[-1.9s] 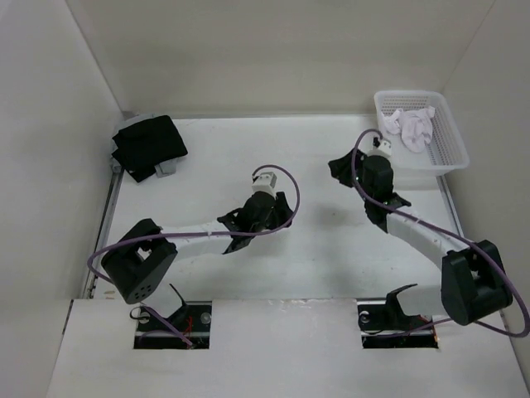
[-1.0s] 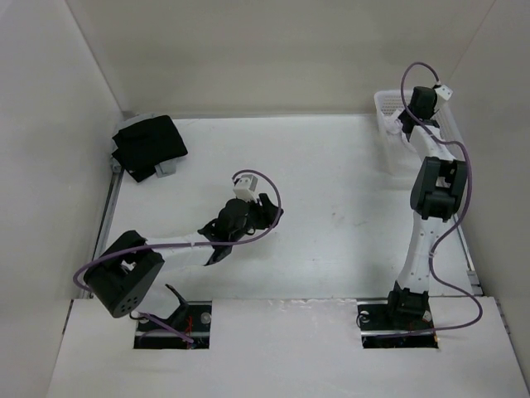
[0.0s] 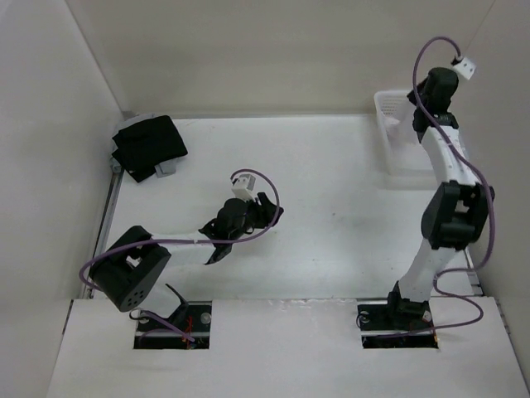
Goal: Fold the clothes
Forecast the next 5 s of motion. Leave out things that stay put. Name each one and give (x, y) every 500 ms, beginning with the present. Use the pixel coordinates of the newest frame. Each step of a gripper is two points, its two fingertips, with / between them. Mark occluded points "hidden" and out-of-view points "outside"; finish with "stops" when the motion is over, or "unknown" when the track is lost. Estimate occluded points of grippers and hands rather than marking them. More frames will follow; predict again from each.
white tank top: (408, 127) (349, 145) (322, 200) (299, 248) (296, 246) (272, 217) (272, 217) (272, 217) (275, 214) (279, 215) (280, 215)
robot's left gripper: (270, 208)/(282, 208) (237, 185)/(247, 182) (218, 201)/(228, 196) (254, 234)/(267, 235) (271, 225)/(274, 225) (253, 184)/(257, 182) (243, 215)/(251, 213) (248, 256)/(259, 257) (244, 265)/(257, 266) (251, 262)/(264, 264) (284, 252)/(301, 256)
robot's right gripper: (421, 88)/(421, 88) (398, 70)/(398, 70) (303, 158)/(303, 158) (323, 200)/(323, 200) (323, 250)/(332, 253) (307, 242)/(307, 242) (282, 258)/(290, 256) (289, 268)/(298, 267) (297, 235)/(297, 235) (331, 229)/(331, 229) (331, 238)/(331, 238)

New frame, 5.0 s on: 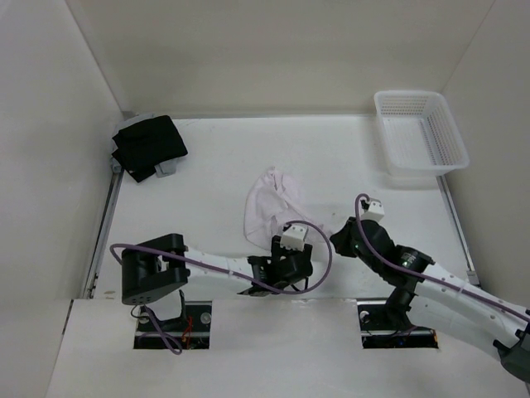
white tank top: (280, 215) (280, 214) (280, 218) (282, 203) (272, 183) (265, 189) (260, 189) (259, 187) (259, 187) (261, 195) (264, 202)
robot's left gripper: (289, 253)/(307, 259) (295, 247)/(299, 249) (265, 198)/(268, 199) (216, 131)/(221, 132) (238, 123)/(242, 123) (224, 110)/(238, 109) (245, 224)/(254, 224) (246, 243)/(258, 241) (254, 246)/(266, 244) (243, 234)/(246, 233) (226, 244)/(236, 241)
robot's right gripper: (332, 236)/(332, 236) (335, 234)/(335, 234) (331, 206)/(331, 206) (355, 142)/(355, 142) (334, 107)/(334, 107) (313, 111)/(321, 114) (290, 221)/(291, 221) (279, 258)/(284, 257) (279, 259)/(282, 259) (292, 242)/(292, 242) (313, 244)/(313, 244)

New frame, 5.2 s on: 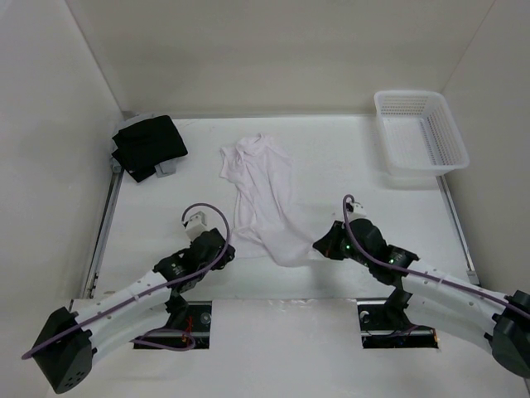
white tank top: (265, 204) (265, 204) (265, 208) (265, 214) (264, 166) (261, 107) (258, 167) (258, 176) (259, 170) stops
robot's left gripper: (224, 252)/(233, 248) (228, 252)/(231, 250) (197, 170)/(199, 169) (114, 124)/(116, 123) (181, 116)/(183, 114) (158, 55)/(160, 53) (189, 193)/(191, 191) (198, 235)/(199, 233) (206, 168)/(207, 166) (205, 131)/(212, 122) (203, 207)/(210, 199)
robot's right gripper: (314, 244)/(314, 244) (313, 242)/(313, 242) (336, 186)/(336, 186) (413, 119)/(413, 119) (317, 115)/(317, 115) (337, 40)/(337, 40) (312, 209)/(312, 209) (309, 278)/(309, 278) (313, 169)/(313, 169) (312, 126)/(317, 130) (312, 189)/(312, 189)

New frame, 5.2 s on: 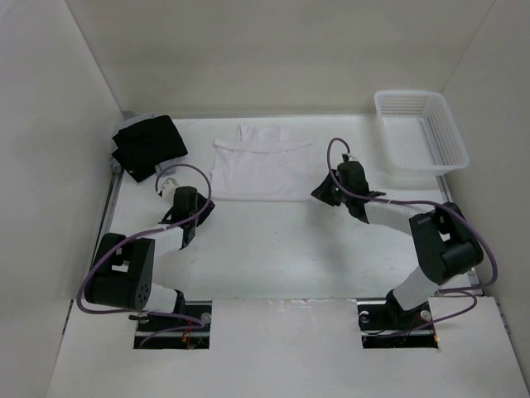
white tank top: (262, 167) (262, 167) (262, 167) (261, 172) (258, 209) (258, 237) (262, 217) (262, 217) (264, 224) (265, 225) (277, 222)
robot's left gripper: (204, 209)/(211, 201) (209, 202)/(213, 195) (210, 200)/(213, 196) (212, 198)/(213, 196) (185, 178)/(186, 177) (201, 192)/(202, 190) (208, 167)/(209, 165) (202, 204)/(203, 202) (201, 235)/(205, 230) (201, 231)/(206, 224) (218, 225)/(223, 220)
robot's right gripper: (313, 193)/(313, 193) (313, 202)/(318, 205) (310, 197)/(312, 199) (310, 196)/(310, 196) (331, 193)/(331, 193) (327, 193)/(327, 193) (319, 168)/(319, 168) (323, 210)/(323, 210) (322, 236)/(326, 237) (312, 224)/(318, 227) (330, 207)/(330, 207)

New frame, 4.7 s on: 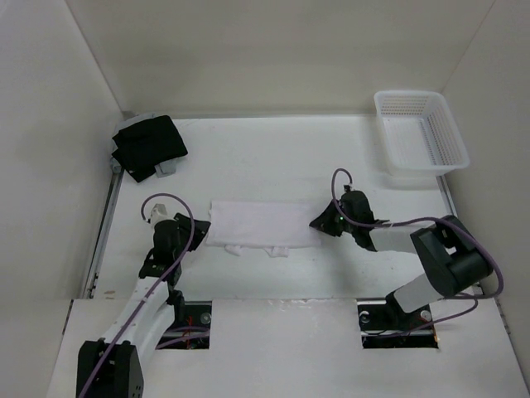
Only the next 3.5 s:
white tank top: (265, 225) (283, 222) (280, 225) stops
robot's left gripper: (203, 228)/(208, 222) (223, 225)/(228, 221) (226, 218)/(230, 214) (222, 215)/(226, 211) (256, 215)/(259, 213) (253, 208)/(256, 206) (229, 200)/(237, 195) (210, 218)/(221, 213)
robot's right gripper: (311, 223)/(312, 224) (332, 199)/(332, 199) (276, 206)/(276, 206) (260, 218)/(263, 217) (287, 220)/(287, 220) (292, 231)/(292, 231) (301, 211)/(309, 212) (328, 209)/(339, 213)

